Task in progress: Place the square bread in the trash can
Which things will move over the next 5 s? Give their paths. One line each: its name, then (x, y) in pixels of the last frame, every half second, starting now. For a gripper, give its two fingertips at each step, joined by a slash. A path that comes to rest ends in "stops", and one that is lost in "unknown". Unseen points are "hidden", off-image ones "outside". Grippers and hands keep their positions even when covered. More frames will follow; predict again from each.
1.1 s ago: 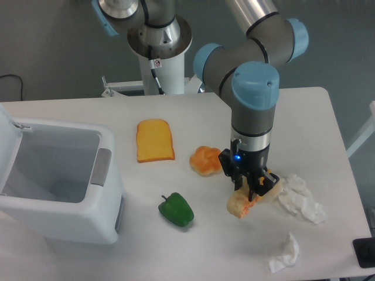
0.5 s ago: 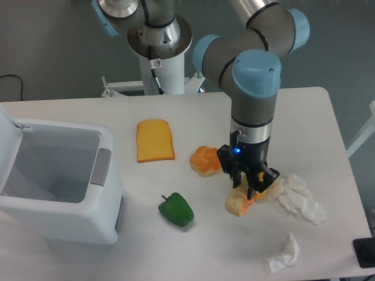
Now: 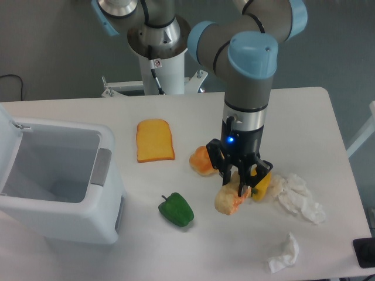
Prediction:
chunky golden bread piece: (231, 196) (211, 190) (186, 183) (144, 174) (103, 167) (80, 164) (57, 161) (56, 167) (69, 184) (74, 190) (74, 190)
gripper: (244, 196)/(228, 187) (228, 188)/(210, 180) (200, 180)/(180, 173) (162, 171)/(141, 164) (115, 164)/(94, 156) (85, 159)/(63, 150) (67, 158)/(45, 148) (67, 158)/(45, 148) (67, 160)/(38, 145) (71, 160)/(35, 142) (106, 162)/(61, 141)

